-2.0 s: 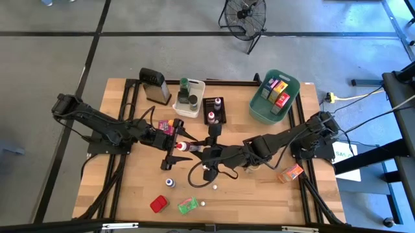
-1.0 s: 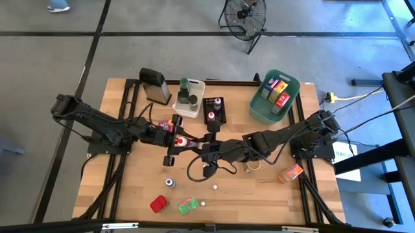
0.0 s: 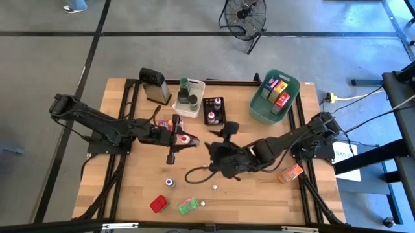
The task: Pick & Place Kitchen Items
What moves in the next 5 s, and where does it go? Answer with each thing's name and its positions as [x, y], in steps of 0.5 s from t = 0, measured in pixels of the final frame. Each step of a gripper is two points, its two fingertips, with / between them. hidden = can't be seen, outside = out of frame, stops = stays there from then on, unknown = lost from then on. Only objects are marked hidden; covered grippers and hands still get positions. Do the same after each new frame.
red bottle with white cap: [191, 140] [190, 140] [190, 139] [189, 138] [189, 137] [189, 137] [188, 137] [190, 137] [203, 136] [240, 123] [261, 112]
robot's right gripper: [206, 141]/[210, 130] [198, 147]/[202, 134] [187, 145]/[188, 132] [186, 142]/[187, 132] [186, 138]/[187, 131] [186, 138]/[187, 131] [187, 138]/[187, 132] [187, 136]/[188, 130] [199, 133]/[201, 127] [236, 120]/[239, 115] [263, 106]/[267, 101]

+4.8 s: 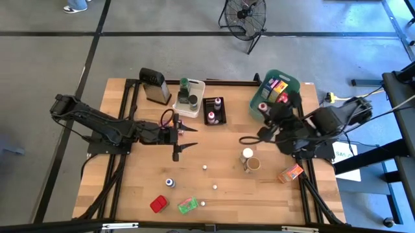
red bottle with white cap: [265, 111] [255, 115] [238, 111] [231, 109] [223, 106] [220, 106] [219, 107] [219, 107] [219, 109] stops
robot's right gripper: [259, 108]/[263, 102] [250, 112]/[253, 108] [233, 105]/[235, 100] [230, 107]/[231, 102] [222, 102]/[224, 98] [218, 106]/[220, 102] [219, 104]/[220, 100] [218, 105]/[220, 101] [217, 107]/[218, 103] [214, 108]/[216, 103] [214, 110]/[216, 103]

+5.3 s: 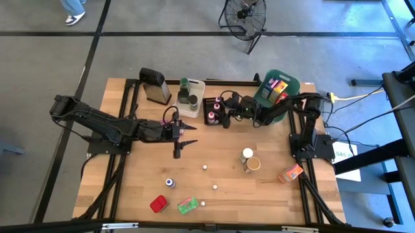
robot's left gripper: [197, 130]/[198, 140] [197, 130]/[198, 140] [197, 130]/[197, 141] [197, 135]/[196, 148] [190, 142]/[186, 158] [179, 166]/[171, 183] [176, 179]/[168, 195] [178, 174]/[173, 190] [183, 163]/[181, 180] [178, 168]/[174, 184] [173, 174]/[170, 188]
robot's right gripper: [214, 110]/[217, 103] [216, 110]/[219, 102] [216, 111]/[219, 102] [216, 112]/[218, 104] [213, 121]/[213, 111] [214, 125]/[214, 115] [215, 129]/[214, 118] stops

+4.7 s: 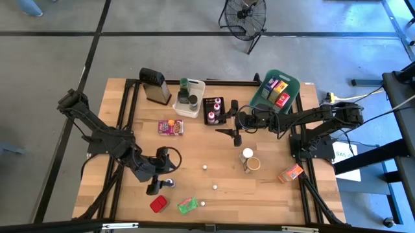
blue bottle with white cap: [171, 183] hidden hidden hidden hidden hidden hidden [185, 149] [198, 122] [207, 104] [208, 103]
robot's left gripper: [176, 170]/[173, 185] [173, 174]/[171, 188] [171, 174]/[168, 187] [172, 175]/[170, 188] [171, 177]/[169, 187] [171, 179]/[170, 185] [172, 169]/[171, 175] [182, 145]/[181, 151] [198, 118]/[196, 124] [207, 99]/[206, 104] [208, 98]/[208, 103]
robot's right gripper: [215, 130]/[214, 119] [215, 130]/[214, 119] [215, 130]/[214, 119] [215, 130]/[214, 119] [215, 130]/[214, 119] [215, 130]/[214, 119] [216, 139]/[214, 127] [229, 162]/[224, 151] [230, 166]/[228, 154] [232, 169]/[230, 157] [233, 170]/[230, 158]

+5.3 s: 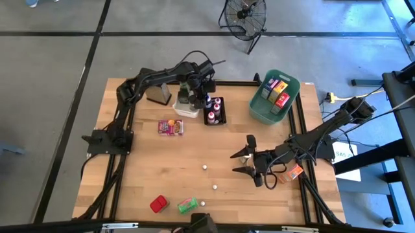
robot's left gripper: [208, 100]/[208, 105] [209, 103]/[209, 107] [210, 102]/[210, 106] [211, 103]/[211, 107] [212, 103]/[212, 108] [212, 103]/[212, 108] [212, 102]/[212, 108] [212, 101]/[212, 110] [208, 98]/[208, 107] [198, 99]/[198, 109] [199, 98]/[200, 109]

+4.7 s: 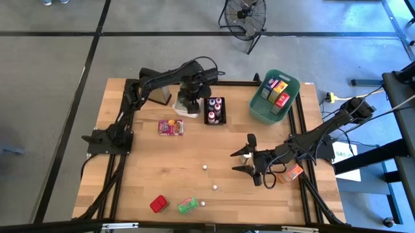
robot's left gripper: [191, 102]/[192, 112] [200, 97]/[200, 108] [190, 100]/[189, 113] [173, 116]/[171, 127] [185, 106]/[180, 117] [189, 101]/[185, 111] [190, 104]/[186, 113] [191, 105]/[187, 114] [191, 105]/[187, 114] [194, 100]/[190, 109] [194, 99]/[191, 108]
robot's right gripper: [232, 168]/[230, 156] [232, 169]/[230, 157] [232, 169]/[230, 156] [231, 160]/[231, 148] [229, 156]/[229, 144] stops

